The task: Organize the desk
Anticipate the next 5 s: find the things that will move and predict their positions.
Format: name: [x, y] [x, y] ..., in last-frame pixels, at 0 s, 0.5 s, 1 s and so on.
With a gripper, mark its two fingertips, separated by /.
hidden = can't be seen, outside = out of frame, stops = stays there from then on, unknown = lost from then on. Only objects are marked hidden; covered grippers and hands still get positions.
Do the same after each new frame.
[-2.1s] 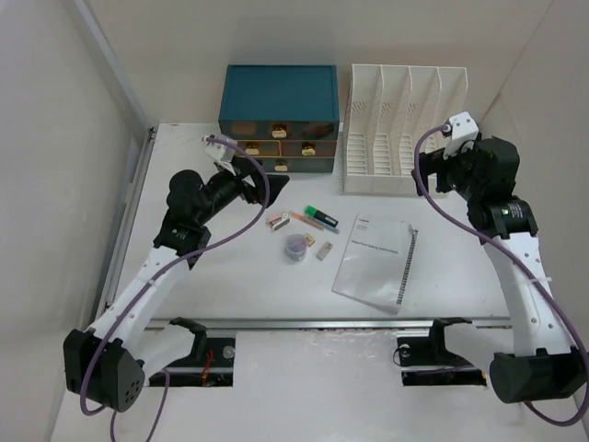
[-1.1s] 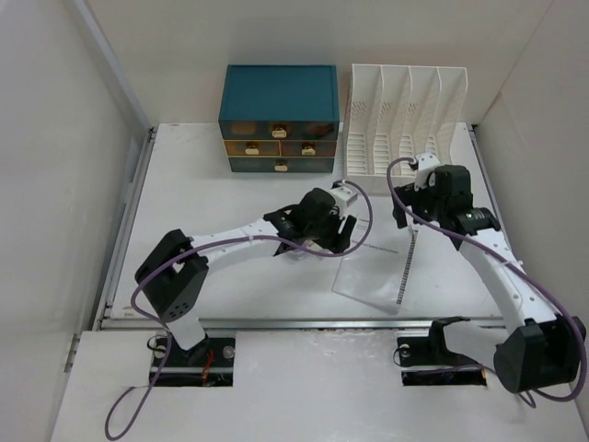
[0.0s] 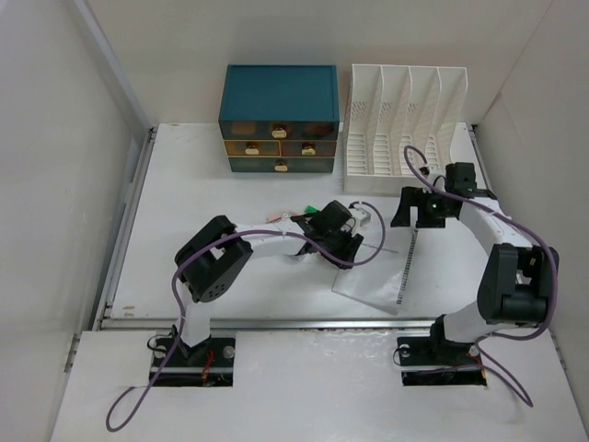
white spiral-bound booklet: [375, 263] [378, 264] [380, 264] [383, 257] [388, 247] [393, 237] [413, 194] [435, 148] [432, 128] [422, 123] [434, 114]
robot's left gripper: [343, 259]/[352, 266] [346, 261]/[355, 267] [348, 261]/[357, 268] [350, 262]/[358, 268] [351, 262]/[359, 268] [346, 245]/[364, 259] [342, 213]/[362, 229] [339, 211]/[359, 227] [324, 213]/[345, 230] [318, 215]/[339, 231] [317, 214]/[339, 231]
robot's right gripper: [392, 224]/[415, 225] [397, 230]/[420, 235] [395, 231]/[416, 237] [397, 233]/[411, 237] [399, 234]/[399, 234] [406, 203]/[407, 202] [426, 160]/[428, 159] [461, 118]/[463, 117] [450, 99]/[453, 99] [442, 94]/[445, 94] [460, 82]/[462, 82]

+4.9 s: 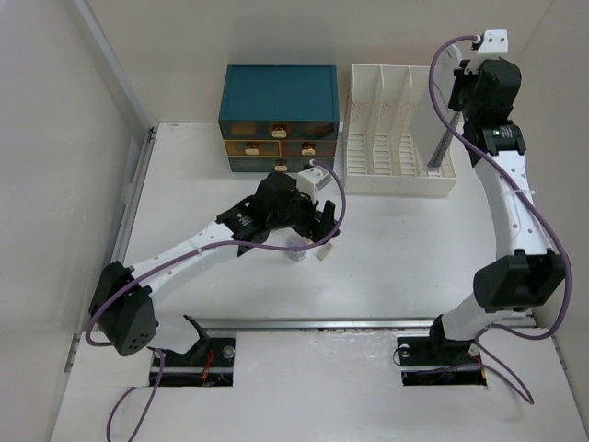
white spiral-bound booklet: [437, 111] [425, 120] [418, 124] [419, 127] [429, 130] stops
robot's left gripper: [318, 215]/[339, 231] [316, 215]/[338, 231] [315, 214]/[337, 231] [315, 214]/[337, 231] [315, 214]/[337, 231] [286, 194]/[313, 204] [250, 192]/[280, 193] [241, 189]/[271, 186] [251, 196]/[264, 185] [270, 184]/[272, 174] [281, 154]/[282, 146]
robot's right gripper: [459, 82]/[462, 82] [442, 89]/[445, 89] [427, 96]/[430, 96] [414, 102]/[434, 101] [427, 88]/[462, 86] [427, 108]/[455, 101] [366, 175]/[387, 160] [348, 187]/[370, 170] [351, 186]/[373, 171] [352, 185]/[376, 166] [353, 183]/[379, 164]

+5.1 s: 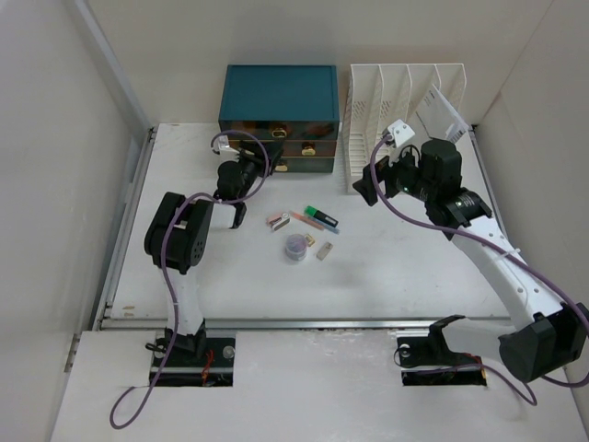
wide translucent drawer with gold knob: [279, 129] [279, 129] [279, 129] [279, 129] [279, 129] [279, 129] [279, 137] [278, 145] stops
robot's left gripper: [281, 148]/[282, 141] [283, 140]/[284, 131] [281, 140]/[282, 130] [279, 138]/[280, 129] [279, 134]/[279, 128] [279, 134]/[279, 128] [278, 145]/[279, 139] [277, 157]/[279, 145] [277, 165]/[282, 147] [250, 172]/[267, 160] [218, 180]/[247, 174]
robot's right gripper: [353, 183]/[379, 164] [353, 183]/[378, 164] [353, 183]/[379, 164] [353, 183]/[379, 164] [353, 183]/[379, 164] [353, 183]/[379, 164] [353, 183]/[379, 164] [353, 184]/[378, 164] [350, 188]/[374, 169] [311, 235]/[325, 211] [291, 260]/[301, 235]

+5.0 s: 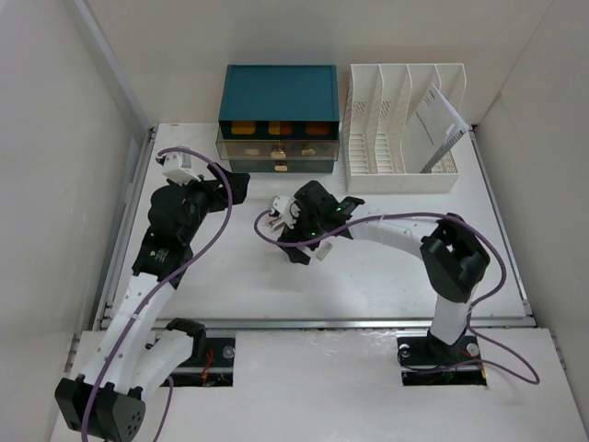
clear jar of paper clips: hidden [295, 248] hidden hidden hidden hidden hidden hidden [316, 143] stops
robot's left gripper: [218, 180]/[248, 174] [214, 182]/[244, 177] [209, 183]/[241, 177] [209, 184]/[240, 178] [208, 183]/[239, 178] [208, 183]/[239, 178] [208, 183]/[239, 178] [208, 183]/[239, 178] [207, 183]/[239, 178] [208, 184]/[239, 178] [238, 179]/[242, 176]
robot's right gripper: [292, 259]/[302, 234] [289, 254]/[296, 237] [295, 243]/[303, 225] [292, 174]/[306, 153] [298, 124]/[315, 107] [314, 114]/[333, 101] [308, 130]/[325, 117] [307, 132]/[324, 119] [307, 133]/[324, 120] [305, 136]/[325, 120] [340, 117]/[347, 113]

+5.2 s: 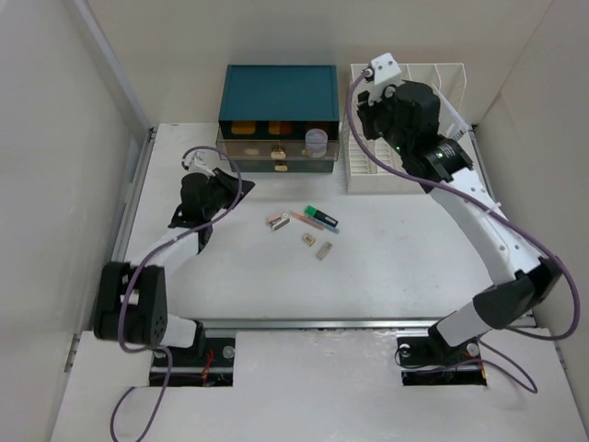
wide translucent drawer with gold knob: [278, 145] [278, 145] [279, 134] stops
clear jar of paper clips: [316, 143] [316, 143] [316, 131] stops
robot's left gripper: [251, 184]/[252, 182] [263, 154]/[263, 153] [269, 141]/[269, 140] [270, 134]/[270, 133] [263, 154]/[270, 141] [260, 165]/[263, 155] [251, 160]/[253, 150] [248, 156]/[251, 145] [247, 156]/[249, 146] [249, 151]/[250, 146] [249, 158]/[249, 153]
robot's right gripper: [359, 110]/[365, 108] [362, 136]/[367, 133] [362, 137]/[367, 134] [367, 137]/[372, 134] [360, 144]/[368, 139] [354, 150]/[362, 145] stops

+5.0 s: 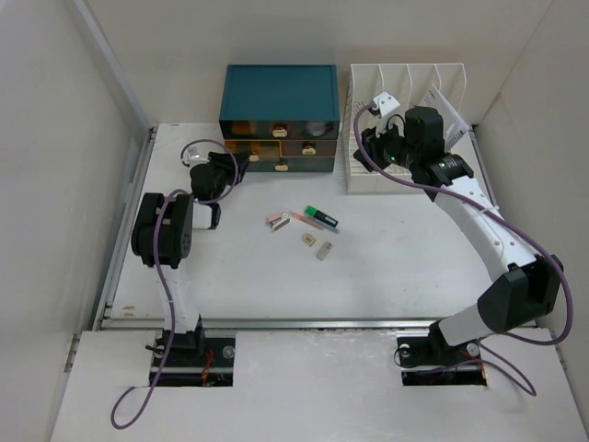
small pink and white stapler: [278, 221] [278, 221] [278, 221] [278, 221] [278, 221] [278, 221] [278, 221] [278, 221] [278, 219] [277, 216] [268, 165]
robot's left gripper: [249, 158]/[249, 153] [248, 176]/[249, 167] [249, 192]/[253, 175] [232, 165]/[240, 160] [189, 174]/[204, 167] [188, 178]/[204, 171] stops
robot's right gripper: [354, 154]/[362, 148] [353, 154]/[361, 149] [350, 158]/[357, 152] [309, 220]/[313, 202] [288, 238]/[288, 220] [272, 221]/[272, 202] [282, 233]/[278, 214] [278, 230]/[275, 212] [278, 228]/[276, 217] [279, 224]/[278, 215] [262, 161]/[262, 149]

